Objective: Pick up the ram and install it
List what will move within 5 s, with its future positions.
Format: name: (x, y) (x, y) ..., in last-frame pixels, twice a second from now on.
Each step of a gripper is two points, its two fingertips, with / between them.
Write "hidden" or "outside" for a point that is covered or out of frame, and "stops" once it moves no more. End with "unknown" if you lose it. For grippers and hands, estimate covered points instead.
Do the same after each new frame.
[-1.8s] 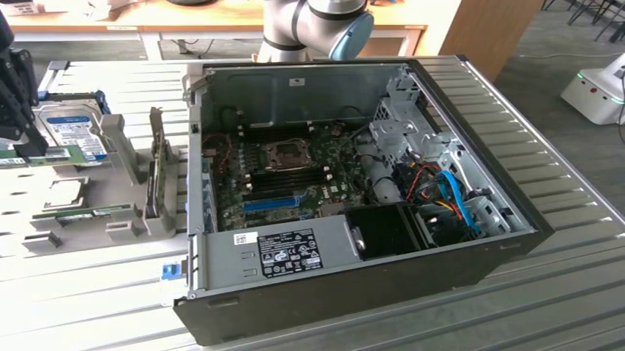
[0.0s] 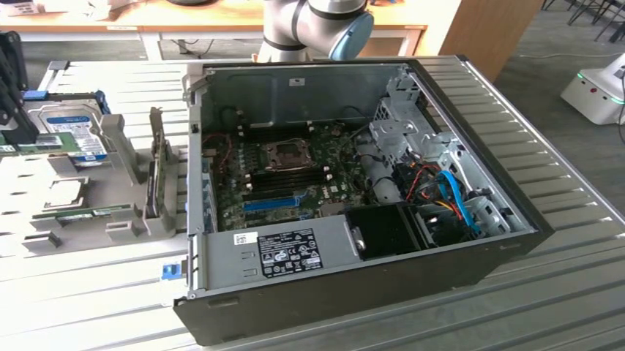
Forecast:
green RAM stick: (12, 146) (10, 145) (8, 143) (7, 141) (9, 141) (10, 140) (12, 140) (14, 139) (22, 139) (29, 138) (38, 138)
black robot gripper: (22, 144)/(23, 140) (20, 142)/(22, 138) (18, 140)/(20, 136) (17, 138)/(19, 134) (19, 138)/(21, 134) (21, 138)/(23, 134) (23, 138)/(25, 134) (25, 137)/(27, 134) (34, 137)/(36, 133) (42, 137)/(44, 133) (51, 136)/(53, 132)

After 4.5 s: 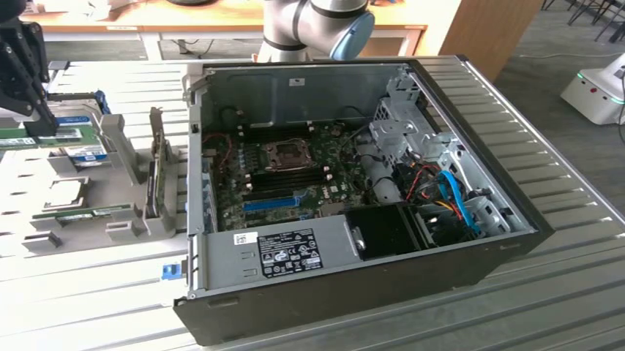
green RAM stick: (29, 138) (38, 138) (46, 137) (55, 137) (60, 136) (66, 136) (74, 135) (82, 135) (91, 134) (101, 134) (110, 133)
black robot gripper: (42, 137)/(44, 133) (51, 136)/(53, 132) (60, 135)/(62, 131) (68, 135)/(70, 131) (75, 134)/(77, 130) (83, 134)/(85, 130) (92, 133)/(93, 129) (102, 132)/(103, 128) (111, 131)/(112, 127) (121, 131)/(122, 127) (131, 130)/(132, 126)

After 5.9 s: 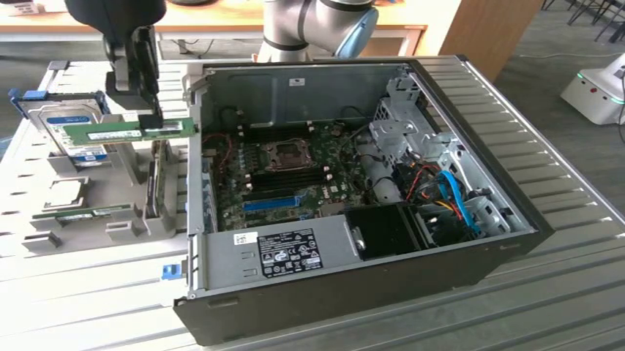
green RAM stick: (131, 132) (144, 130) (155, 129) (165, 129) (177, 128) (190, 127) (202, 127) (215, 126) (227, 124) (239, 124) (249, 123)
black robot gripper: (151, 129)/(152, 125) (164, 128)/(165, 124) (175, 127)/(176, 123) (185, 126)/(186, 122) (198, 125)/(199, 121) (211, 124)/(211, 120) (223, 124)/(224, 120) (236, 123)/(236, 119) (249, 121)/(249, 117) (260, 121)/(260, 117) (270, 120)/(270, 116)

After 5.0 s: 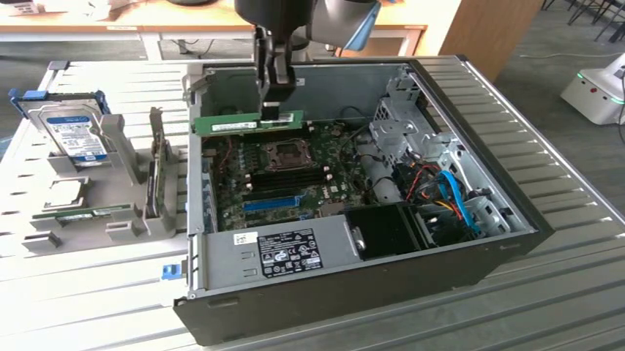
green RAM stick: (249, 123) (259, 122) (268, 122) (273, 122) (278, 121) (283, 121) (288, 121) stops
black robot gripper: (270, 120)/(270, 116) (281, 119)/(281, 115) (289, 119)/(289, 115) (295, 118)/(295, 114) (300, 118)/(300, 114) (305, 117)/(305, 114) (311, 117)/(311, 113) stops

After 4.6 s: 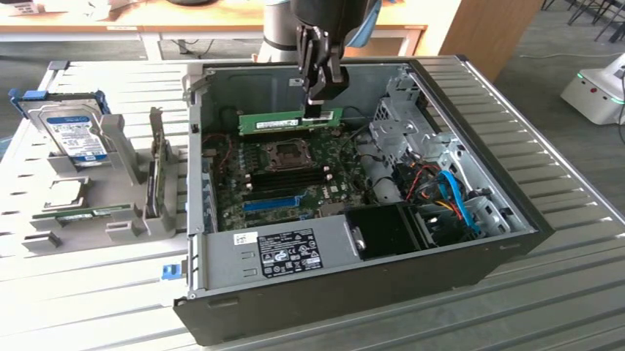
green RAM stick: (291, 121) (290, 120) (290, 118) (289, 116) (288, 114) (287, 112) (287, 109) stops
black robot gripper: (312, 118)/(312, 114) (312, 116)/(312, 112) (311, 114)/(311, 110) (310, 112)/(310, 108) (310, 110)/(310, 106) (308, 108)/(308, 104) (307, 105)/(307, 102) stops

